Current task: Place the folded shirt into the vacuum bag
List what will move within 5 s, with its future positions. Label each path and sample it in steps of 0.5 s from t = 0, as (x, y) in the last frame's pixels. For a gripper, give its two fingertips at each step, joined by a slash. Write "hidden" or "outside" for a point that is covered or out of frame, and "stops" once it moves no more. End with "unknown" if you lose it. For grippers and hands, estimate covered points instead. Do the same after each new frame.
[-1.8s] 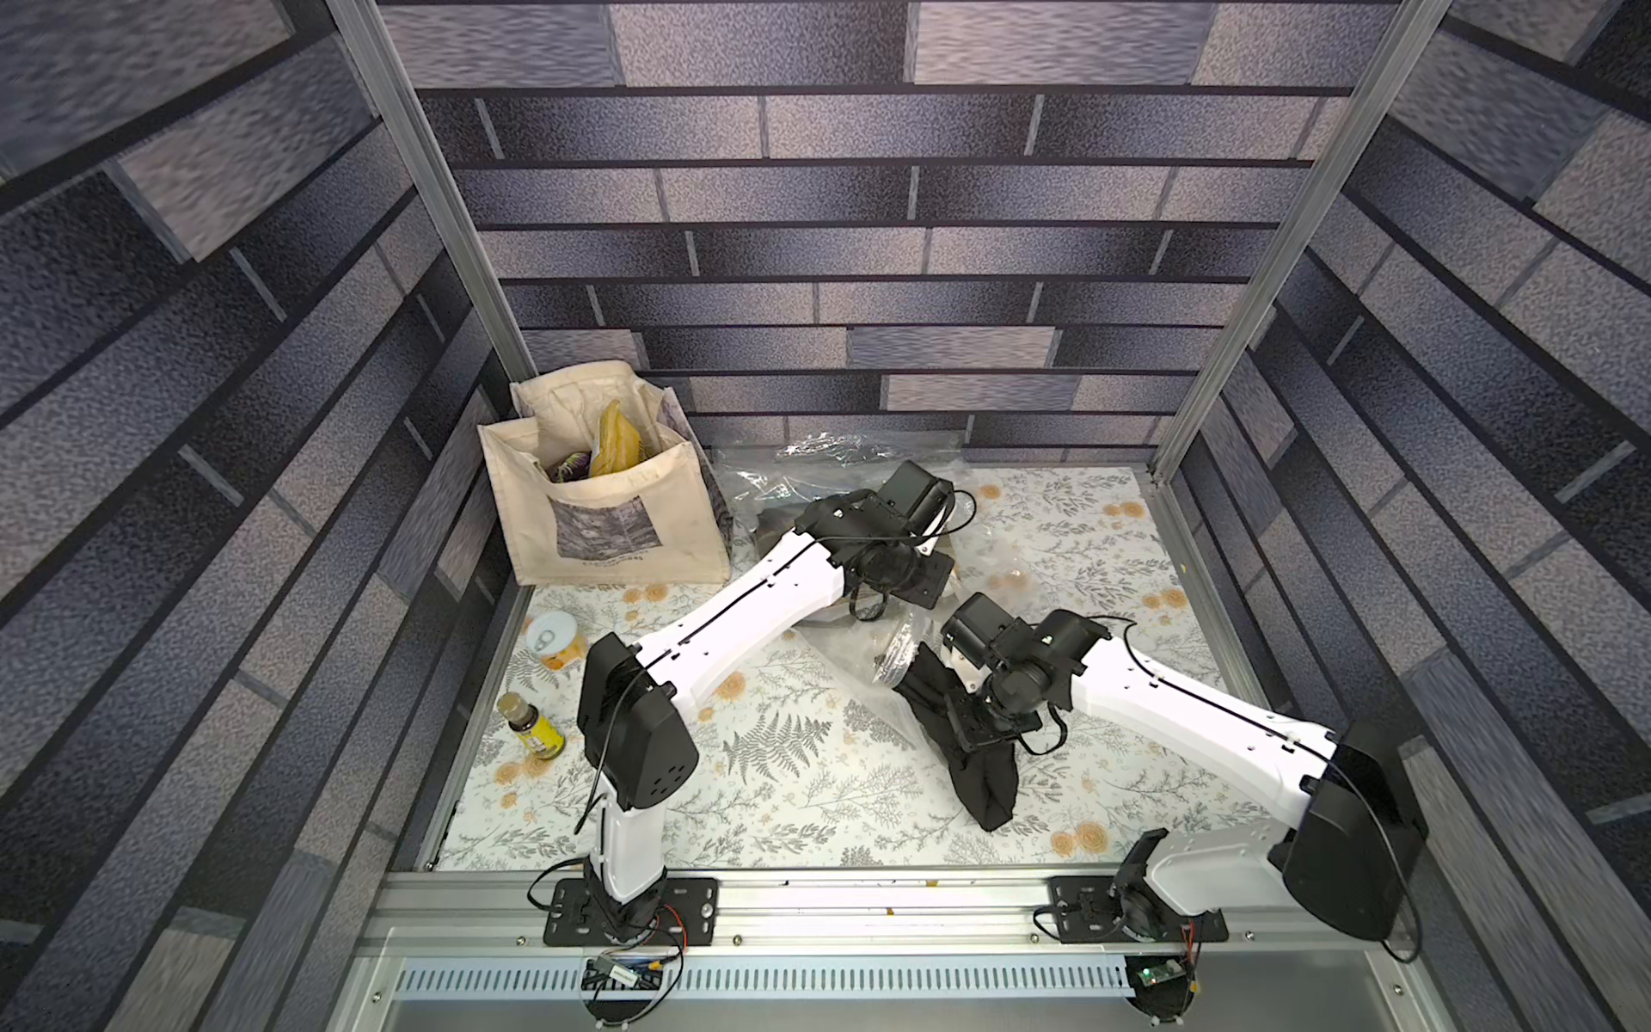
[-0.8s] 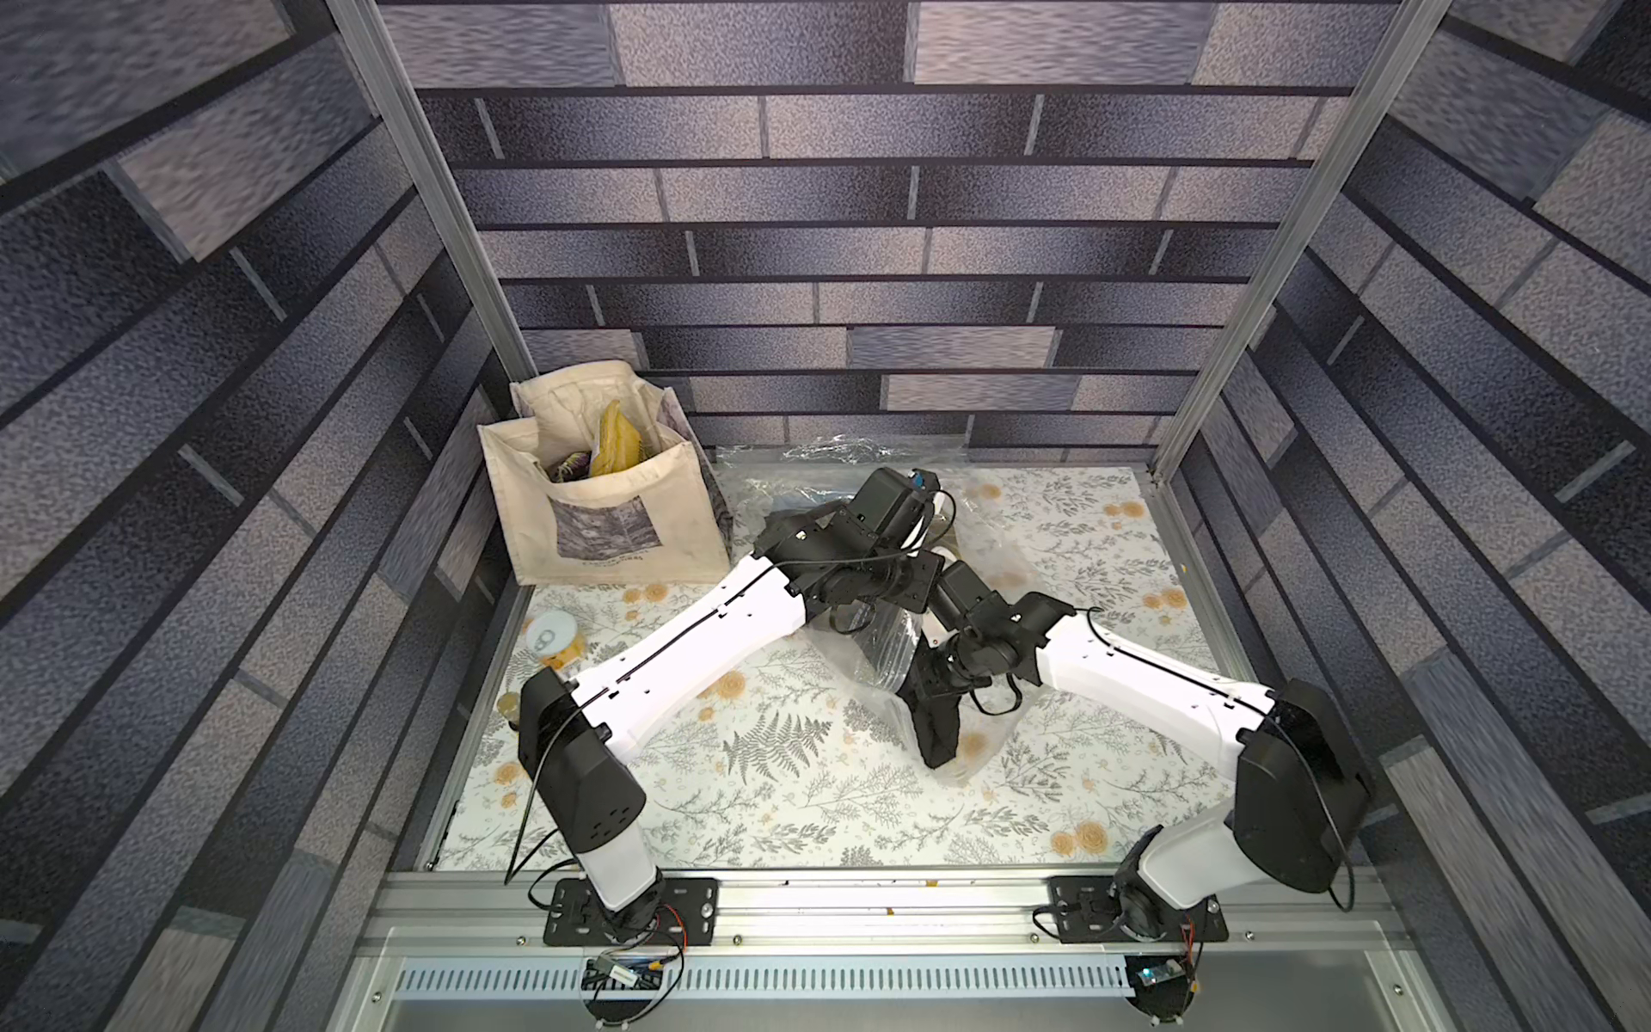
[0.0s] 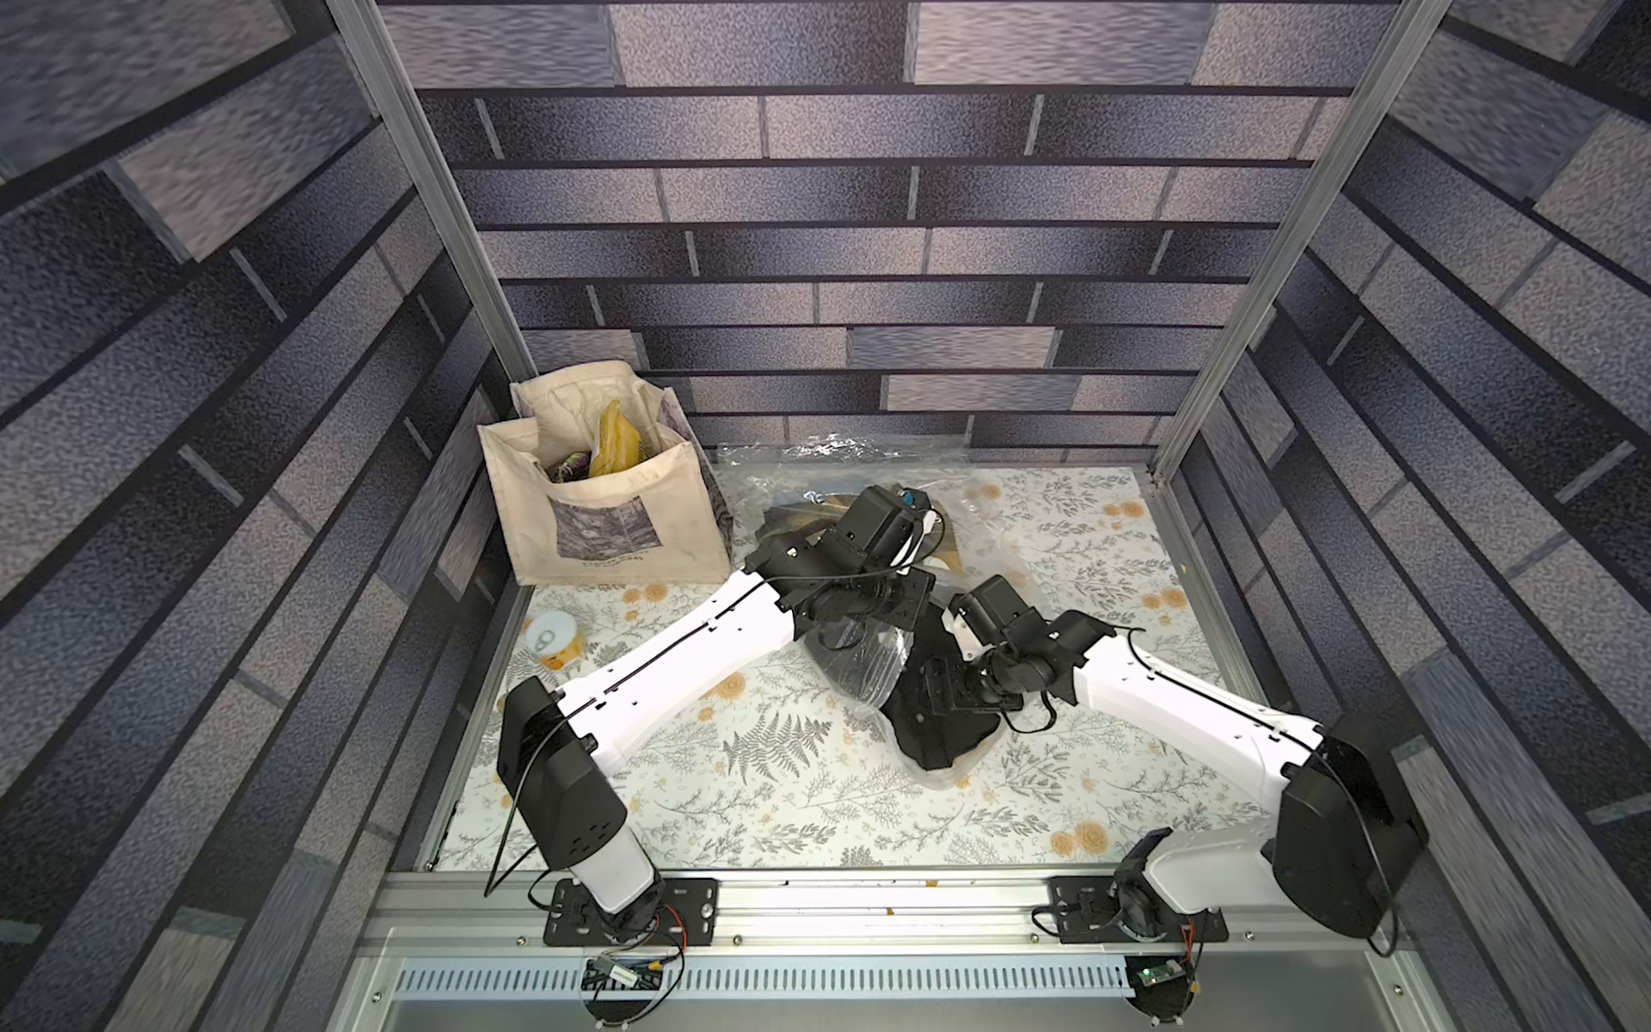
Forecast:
robot's left gripper: (920, 596)/(921, 597) (933, 637)/(934, 637) (930, 645)/(931, 646) (935, 638)/(935, 638) (932, 635)/(933, 635) (937, 635)/(938, 635) (916, 615)/(917, 616) (904, 610)/(905, 611) (919, 652)/(926, 655) (900, 706)/(933, 721) (838, 669)/(887, 678)
robot's right gripper: (921, 698)/(968, 697) (977, 704)/(989, 704) (980, 676)/(1007, 680) (980, 687)/(1037, 691) (992, 711)/(1047, 710) (916, 733)/(927, 736) (861, 707)/(866, 709) (880, 718)/(910, 722) (975, 646)/(1011, 656) (946, 656)/(978, 664) (960, 673)/(994, 681)

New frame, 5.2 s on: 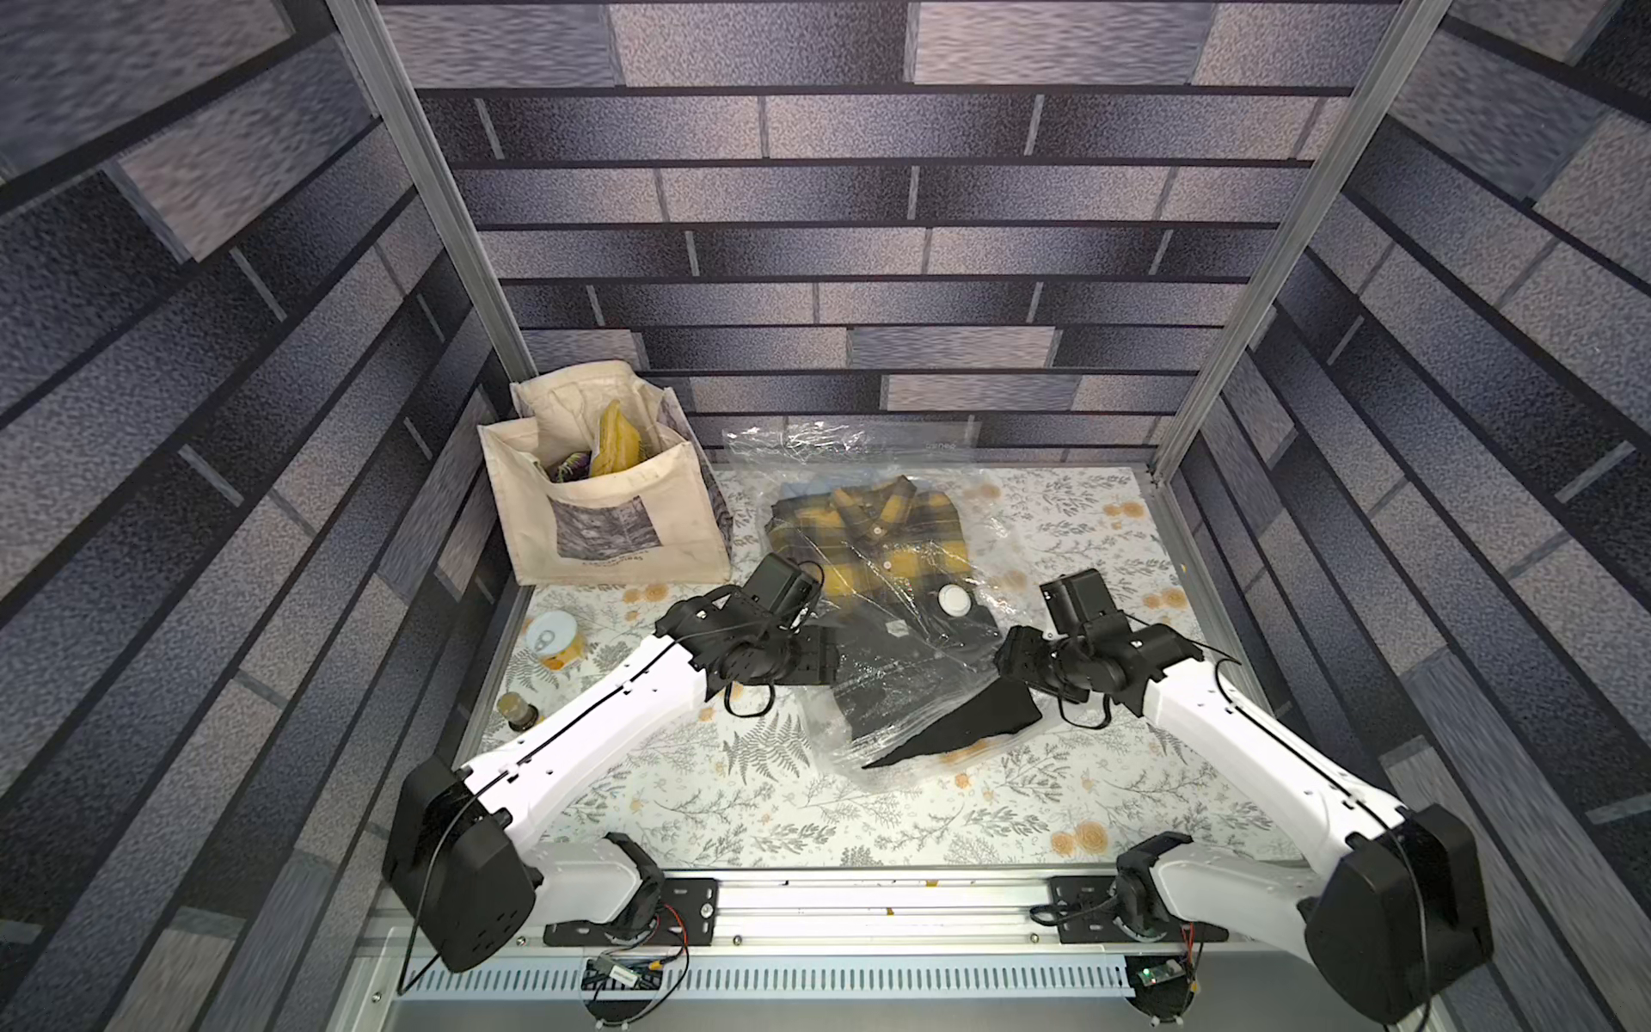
black folded shirt: (929, 673) (918, 668) (918, 668) (918, 668) (922, 653) (919, 577) (924, 505) (926, 487) (919, 507) (913, 529) (909, 548)
clear plastic vacuum bag: (895, 604) (895, 604) (895, 604) (895, 604) (897, 591) (909, 541) (927, 495) (931, 481) (926, 498) (923, 515) (918, 526)
robot's left gripper: (786, 665)/(838, 664) (756, 730)/(808, 718) (777, 763)/(815, 742) (794, 754)/(814, 741) (801, 732)/(802, 732) (787, 624)/(788, 624) (778, 497)/(778, 496) (774, 462)/(774, 462) (778, 478)/(779, 477) (778, 434)/(778, 434) (781, 527)/(781, 527)
robot's right gripper: (997, 659)/(1035, 674) (1061, 704)/(1105, 741) (1080, 703)/(1106, 743) (1079, 688)/(1092, 714) (1085, 687)/(1085, 688) (1109, 550)/(1109, 551) (1147, 419)/(1147, 421) (1142, 411)/(1142, 413) (1122, 445)/(1122, 447) (1113, 426)/(1113, 427) (1094, 502)/(1095, 503)

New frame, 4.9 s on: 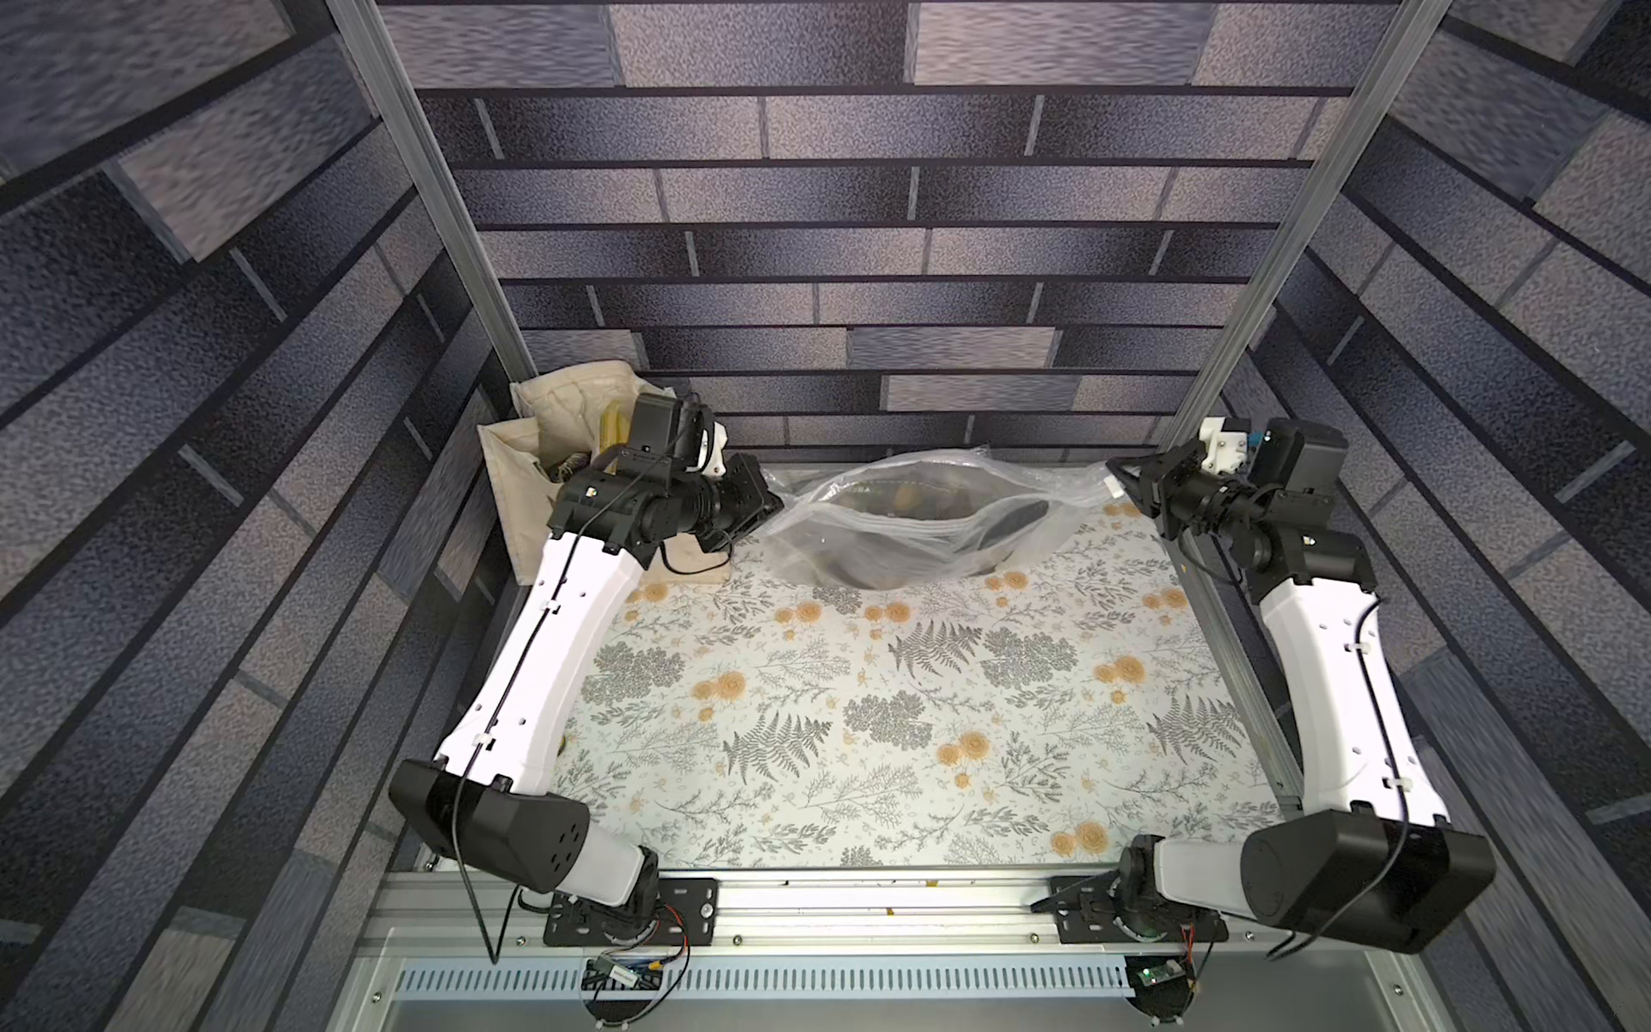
black folded shirt: (908, 537) (913, 580) (916, 629) (930, 663) (931, 666) (907, 645) (892, 635) stops
clear plastic vacuum bag: (921, 519) (909, 548) (908, 581) (903, 641) (903, 645) (889, 633) (879, 627) (874, 627) stops
yellow plaid shirt: (890, 519) (883, 526) (882, 534) (885, 534) (882, 534) (863, 520) (852, 513) stops
robot's left gripper: (778, 503)/(778, 503) (782, 555)/(783, 553) (757, 586)/(779, 568) (812, 612)/(844, 597) (887, 678)/(920, 677) (842, 668)/(871, 662) (821, 636)/(851, 631) (890, 654)/(936, 667) (909, 657)/(956, 675) (899, 660)/(945, 675) (886, 659)/(932, 683)
robot's right gripper: (1110, 461)/(1110, 462) (1089, 533)/(1089, 534) (1099, 556)/(1116, 591) (1092, 574)/(1123, 605) (1001, 682)/(1030, 699) (967, 677)/(992, 692) (937, 641)/(965, 656) (1015, 692)/(1068, 732) (1017, 733)/(1066, 777) (1004, 717)/(1038, 756) (1010, 695)/(1025, 718)

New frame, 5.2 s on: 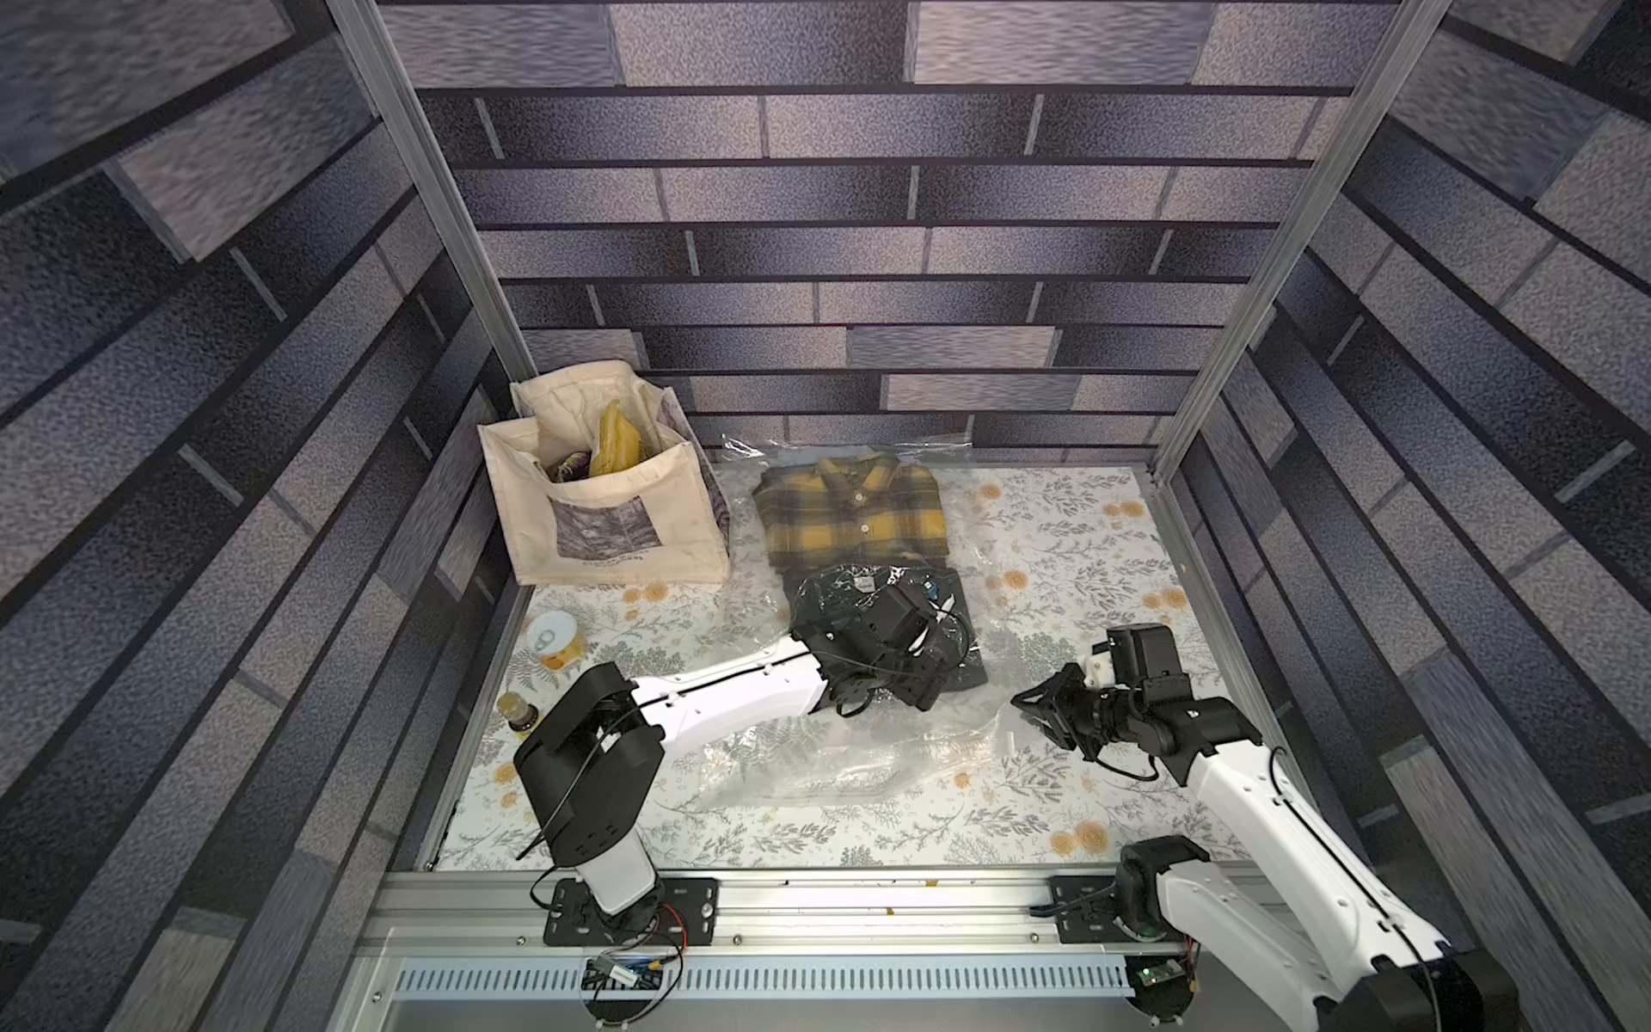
clear plastic vacuum bag: (864, 627) (864, 627) (869, 622) (863, 611) (856, 601) (849, 591) stops
robot's left gripper: (901, 644)/(946, 677) (914, 684)/(949, 740) (920, 708)/(944, 773) (920, 701)/(931, 734) (893, 657)/(894, 658) (880, 622)/(880, 622) (886, 637)/(887, 638) (886, 640)/(887, 640) (874, 634)/(889, 647) (903, 597)/(934, 640) (956, 579)/(977, 612)
robot's right gripper: (1012, 701)/(1020, 714) (1021, 697)/(1021, 698) (1031, 675)/(1032, 676) (1035, 663)/(1036, 664) (1052, 594)/(1087, 622) (1016, 650)/(1060, 637) (995, 606)/(1019, 565) (987, 613)/(994, 590) (986, 599)/(986, 598) stops

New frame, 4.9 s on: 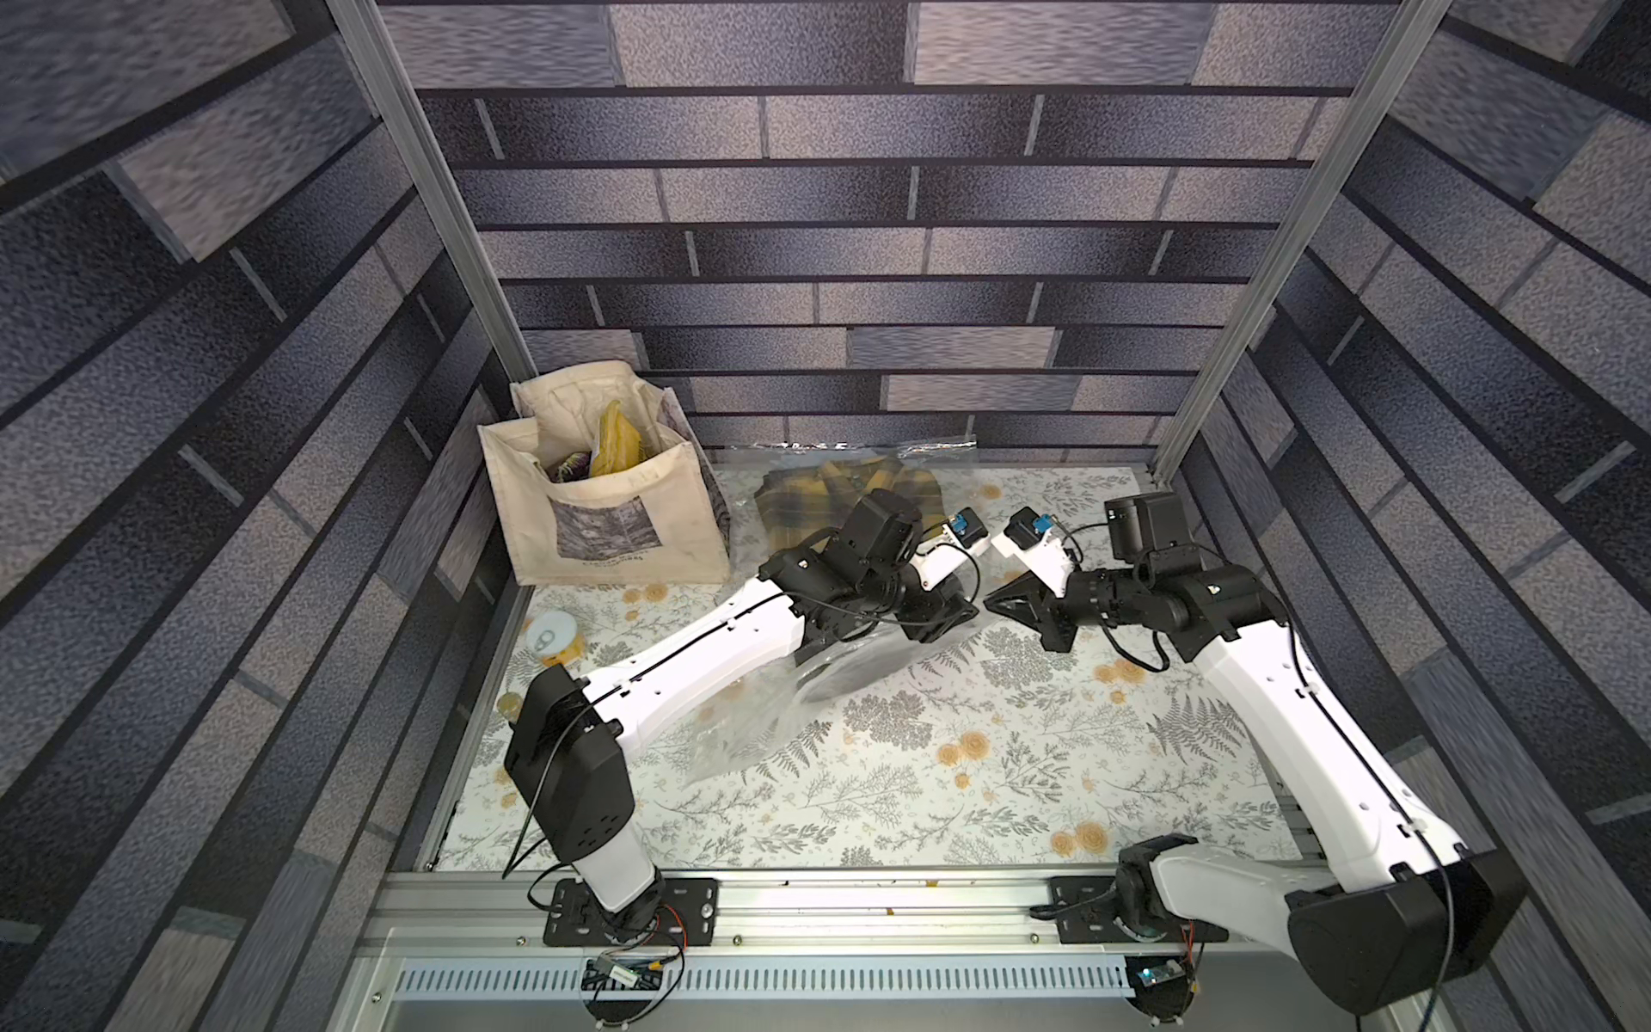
robot's left gripper: (950, 576)/(975, 612) (970, 586)/(978, 598) (970, 601)/(973, 607) (923, 600)/(936, 618) (918, 618)/(918, 618) (918, 618)/(920, 621) (937, 579)/(963, 618) (953, 597)/(957, 603) (945, 610)/(948, 615) (933, 582)/(954, 613) (951, 597)/(957, 608)

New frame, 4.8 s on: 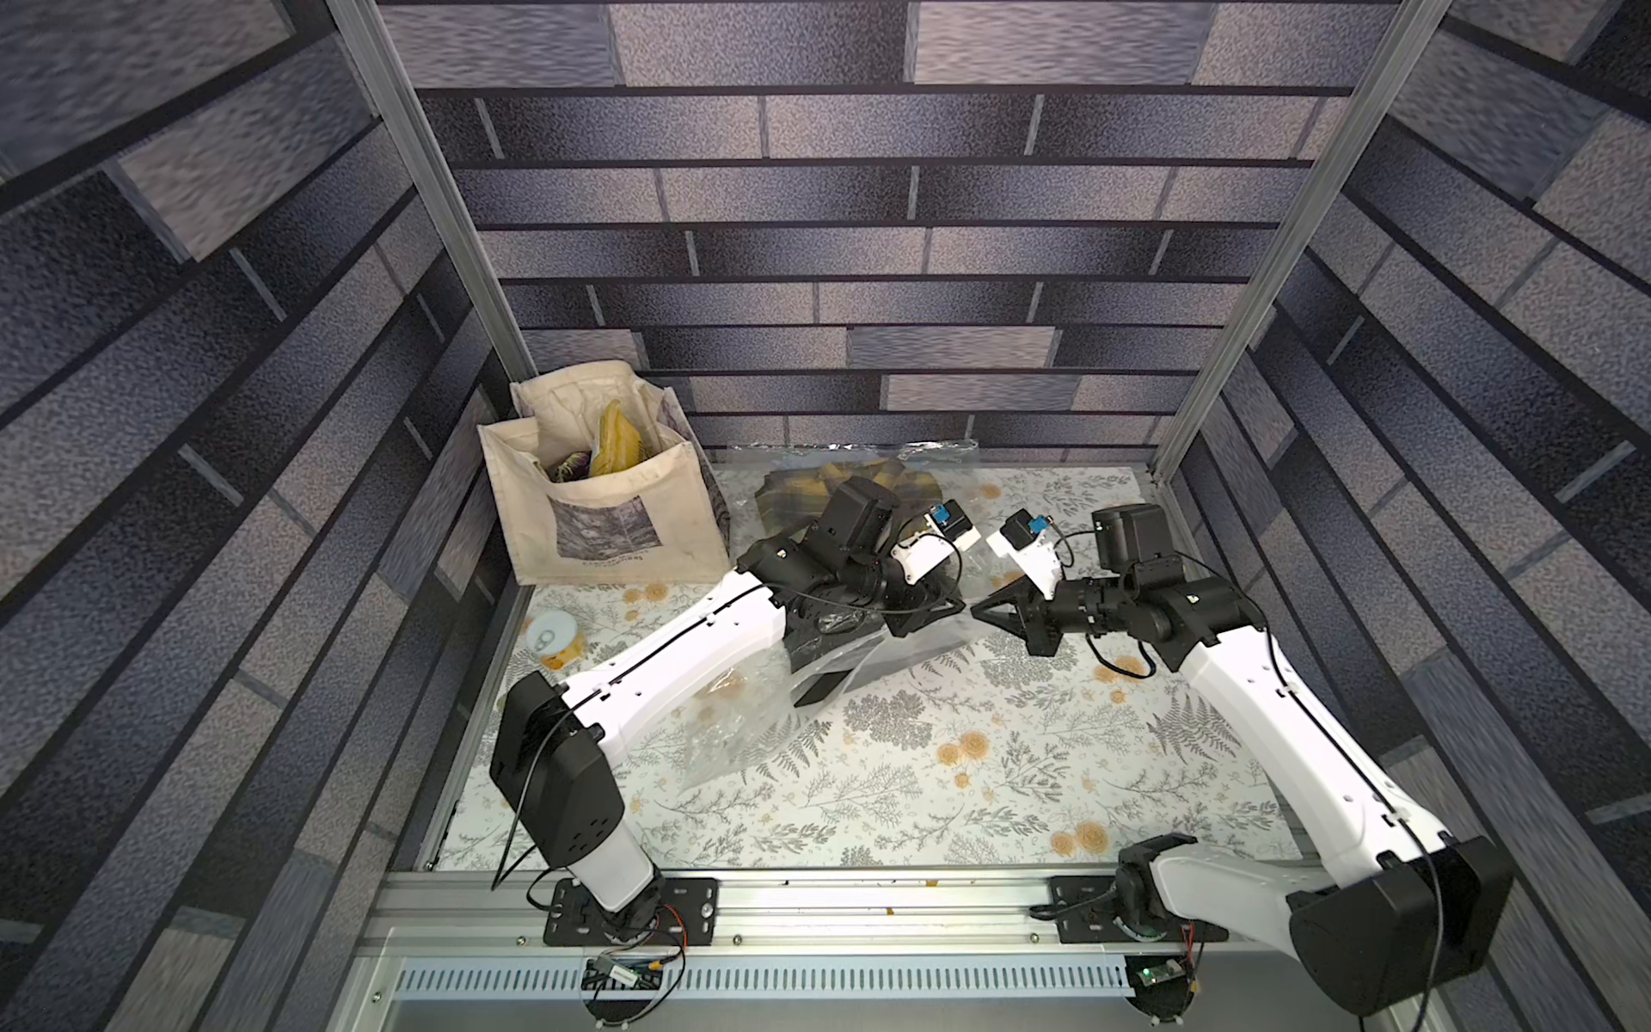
robot's left gripper: (950, 588)/(962, 607) (950, 603)/(953, 608) (940, 613)/(943, 618) (926, 623)/(929, 628) (897, 617)/(913, 639) (905, 629)/(906, 630) (898, 618)/(903, 623) (883, 595)/(914, 630) (910, 581)/(934, 610) (929, 592)/(941, 608) (933, 609)/(936, 614)

